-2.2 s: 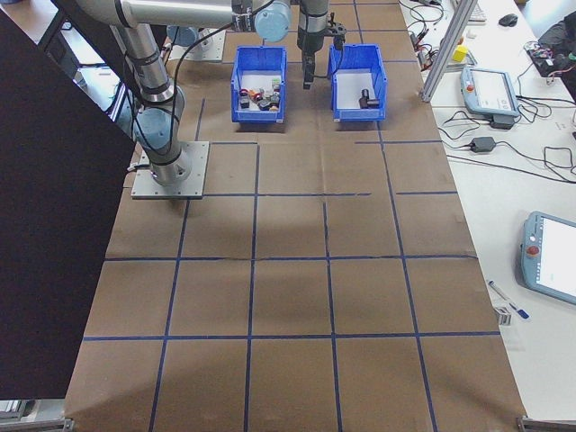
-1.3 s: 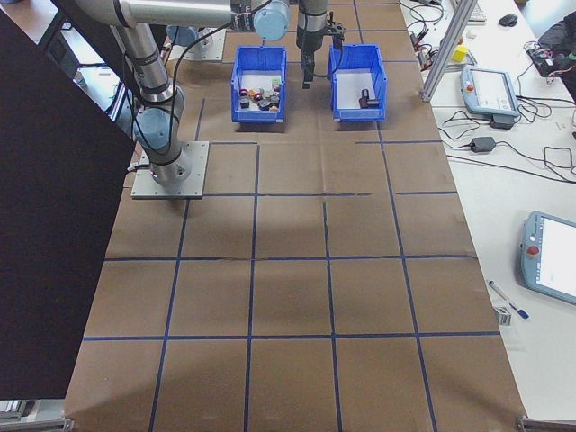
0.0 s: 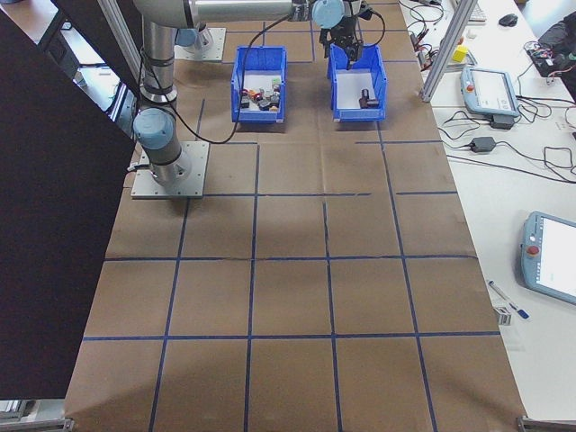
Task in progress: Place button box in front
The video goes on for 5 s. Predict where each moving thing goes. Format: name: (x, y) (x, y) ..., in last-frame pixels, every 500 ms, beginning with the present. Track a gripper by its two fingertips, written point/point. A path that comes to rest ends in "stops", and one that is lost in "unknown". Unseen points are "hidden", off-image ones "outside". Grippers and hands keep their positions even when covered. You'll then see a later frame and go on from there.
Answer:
blue bin with colored buttons: (258, 84) (258, 84) (258, 84) (258, 84) (258, 84) (258, 84) (258, 84) (258, 84) (262, 82) (285, 68) (309, 55)
blue bin with dark cylinders: (357, 82) (357, 82) (357, 82) (358, 82) (358, 82) (359, 82) (372, 82) (385, 90) (390, 117) (364, 131) (339, 145)
right gripper: (349, 67)/(326, 56) (351, 56)/(327, 50) (354, 45)/(329, 44) (348, 53)/(330, 53) (343, 61)/(331, 61) (338, 69)/(333, 69) (349, 69)/(344, 69) (359, 76)/(355, 76) (362, 100)/(357, 100) (337, 112)/(333, 112) (313, 125)/(308, 125)
left gripper: outside outside outside outside outside (218, 52)/(241, 52) (222, 63)/(245, 63) (228, 73)/(246, 73) (239, 72)/(243, 72) (260, 56)/(265, 56) (282, 40)/(286, 40)

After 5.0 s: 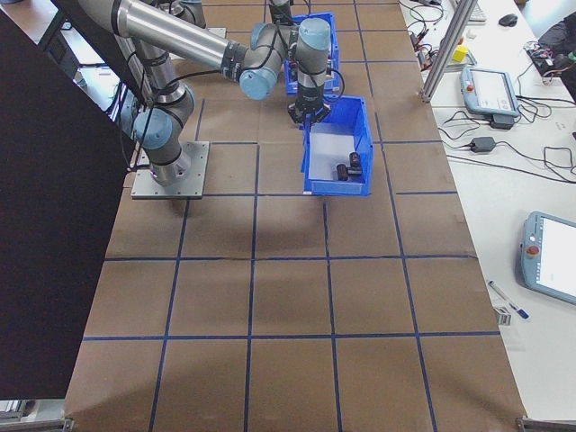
blue bin with colored buttons: (311, 54) (329, 64) (346, 74) (354, 80) stops
blue bin with dark cylinders: (337, 146) (328, 145) (319, 145) (308, 140) (296, 130) (284, 119) (279, 110) (275, 100) (272, 95) stops
right gripper: (311, 126)/(306, 126) (301, 126)/(297, 126) (292, 125)/(287, 125) (282, 121)/(277, 121) (270, 111)/(266, 111) (259, 101)/(254, 101) (255, 93)/(250, 93) (251, 85)/(246, 85) (248, 80)/(244, 80) (249, 81)/(244, 81) (268, 64)/(250, 64)
left gripper: (284, 39)/(288, 39) (301, 51)/(306, 51) (319, 64)/(324, 64) (325, 65)/(332, 65) (317, 55)/(331, 55) (310, 45)/(330, 45) outside outside outside outside outside

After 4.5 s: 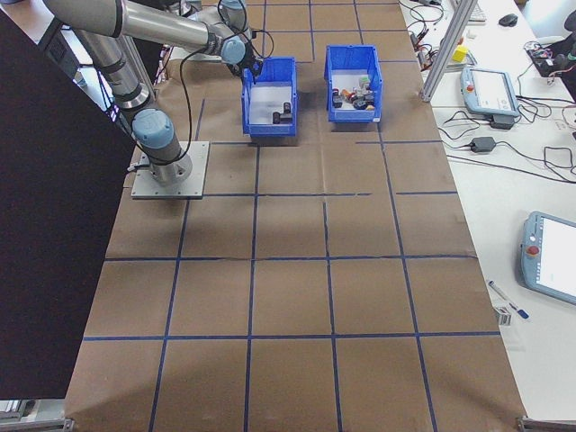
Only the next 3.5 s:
right gripper: (248, 81)/(244, 81) (267, 65)/(250, 65) (283, 57)/(261, 55) (294, 65)/(280, 59) (304, 73)/(299, 63) (312, 80)/(313, 66) (310, 81)/(311, 68) (309, 83)/(309, 69)

